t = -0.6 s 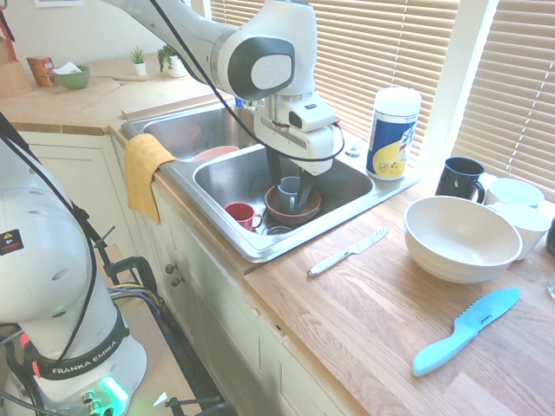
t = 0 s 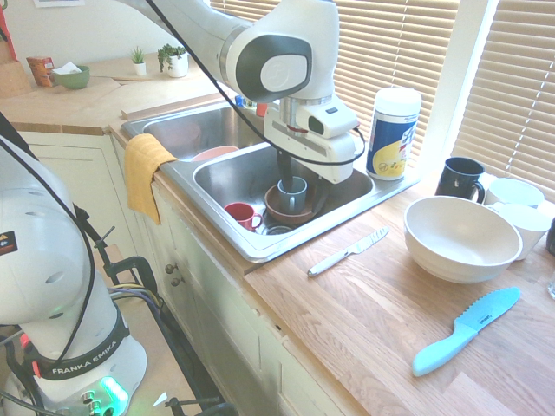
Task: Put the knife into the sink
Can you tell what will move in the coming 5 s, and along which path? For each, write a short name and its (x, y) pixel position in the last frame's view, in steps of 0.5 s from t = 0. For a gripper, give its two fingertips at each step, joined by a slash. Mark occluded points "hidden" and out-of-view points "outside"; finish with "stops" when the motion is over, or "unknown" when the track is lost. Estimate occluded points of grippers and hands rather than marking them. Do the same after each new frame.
silver table knife with pale handle: (349, 250) (349, 250) (349, 250) (349, 250) (349, 250) (347, 249) (348, 234) (344, 186) (317, 158) (305, 172) (306, 198)
gripper: (317, 211)/(292, 192) (332, 244)/(303, 221) (338, 268)/(311, 243) (342, 276)/(314, 250) (340, 276)/(317, 255) (333, 268)/(321, 256) (329, 260)/(326, 257) (330, 189)/(327, 187) (296, 161)/(295, 160) (286, 181)/(285, 180) (295, 210)/(294, 209)

